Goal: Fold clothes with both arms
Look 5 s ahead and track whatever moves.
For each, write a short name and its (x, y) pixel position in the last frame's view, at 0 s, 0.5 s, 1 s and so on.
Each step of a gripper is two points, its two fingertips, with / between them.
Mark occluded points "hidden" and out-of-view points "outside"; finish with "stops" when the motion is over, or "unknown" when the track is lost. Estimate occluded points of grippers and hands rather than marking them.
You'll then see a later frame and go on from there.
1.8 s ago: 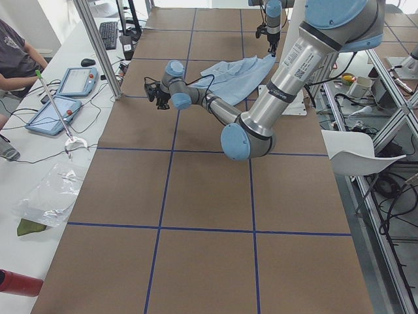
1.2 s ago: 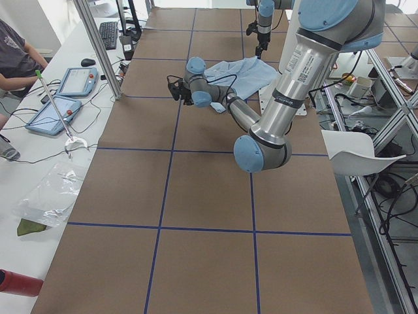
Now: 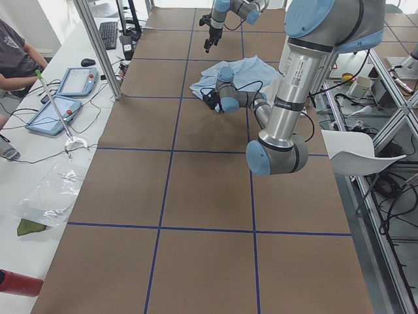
light blue shirt: (235, 81) (231, 83) (227, 84) (223, 86) (214, 92) (204, 98) stops
robot's left gripper: (224, 113)/(219, 108) (225, 113)/(222, 109) (219, 109)/(219, 109) (196, 108)/(196, 108) (164, 110)/(164, 110) (151, 111)/(151, 110) (151, 117)/(150, 113) (155, 118)/(154, 114) stops
robot's right gripper: (205, 54)/(213, 47) (204, 54)/(212, 48) (204, 55)/(212, 48) (204, 55)/(212, 49) (204, 56)/(212, 50) (204, 61)/(211, 55) (207, 70)/(213, 63) (218, 83)/(219, 74) (227, 88)/(223, 78) (233, 92)/(227, 81) (235, 93)/(229, 83)

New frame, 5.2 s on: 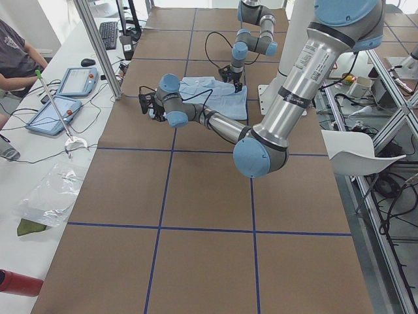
robot's left gripper: (156, 118)/(155, 114) (156, 118)/(155, 114) (156, 116)/(155, 111) (157, 113)/(156, 109) (159, 112)/(158, 107) (160, 112)/(159, 108) (160, 112)/(159, 108) (160, 110)/(159, 105) (161, 108)/(160, 104) (163, 111)/(161, 105) (164, 114)/(161, 103)
robot's right gripper: (236, 92)/(230, 82) (235, 82)/(229, 72) (234, 76)/(228, 66) (224, 76)/(219, 66) (217, 87)/(213, 77) (217, 86)/(212, 76) (218, 73)/(213, 63) (218, 69)/(215, 58) (224, 75)/(228, 66) (232, 82)/(241, 77) (230, 86)/(241, 83)

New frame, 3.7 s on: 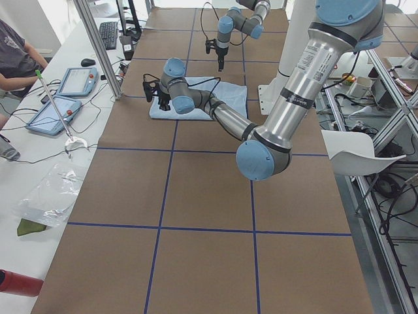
robot's right gripper: (220, 71)/(220, 61) (228, 79)/(235, 72) (232, 83)/(242, 79) (230, 87)/(241, 85) (234, 89)/(245, 87) (234, 90)/(245, 87) (236, 90)/(246, 88) (237, 91)/(247, 88) (239, 91)/(245, 89) (242, 90)/(242, 90) (240, 89)/(241, 89)

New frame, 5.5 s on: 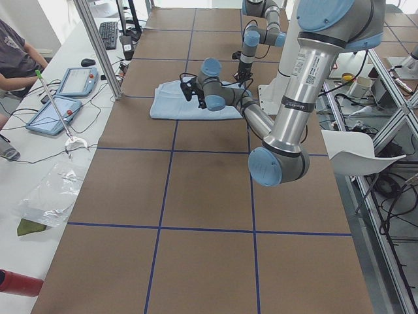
light blue shirt: (198, 99) (198, 99) (198, 99) (198, 99) (198, 99) (198, 99) (196, 99) (192, 98) (187, 99) (183, 99) (180, 99)
robot's left gripper: (198, 107)/(191, 92) (233, 114)/(224, 102) (247, 116)/(239, 107) (249, 117)/(241, 108) (248, 117)/(241, 109) (245, 115)/(243, 113) (244, 104)/(244, 104) (226, 88)/(226, 88) (200, 86)/(200, 86) (181, 91)/(181, 91) (166, 99)/(166, 99)
robot's right gripper: (240, 86)/(240, 86) (240, 86)/(240, 85) (240, 85)/(240, 85) (240, 85)/(241, 85) (241, 85)/(241, 85) (241, 85)/(241, 85) (241, 82)/(241, 82) (230, 70)/(231, 70) (207, 61)/(207, 61) (184, 66)/(184, 66) (173, 72)/(173, 72)

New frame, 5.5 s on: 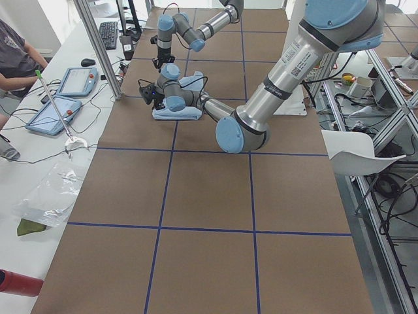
robot's left gripper: (153, 108)/(151, 104) (148, 108)/(142, 97) (150, 115)/(148, 102) (150, 137)/(155, 124) (145, 159)/(156, 143) (154, 174)/(167, 157) (162, 191)/(175, 174) (164, 193)/(176, 174) (161, 185)/(172, 166) (162, 180)/(174, 161) (162, 179)/(174, 160)
robot's right gripper: (161, 73)/(167, 72) (151, 63)/(163, 60) (152, 52)/(162, 47) (166, 34)/(172, 29) (179, 15)/(182, 9) (191, 4)/outside (201, 3)/outside (202, 3)/outside (200, 4)/outside (201, 6)/outside (203, 8)/(202, 2)

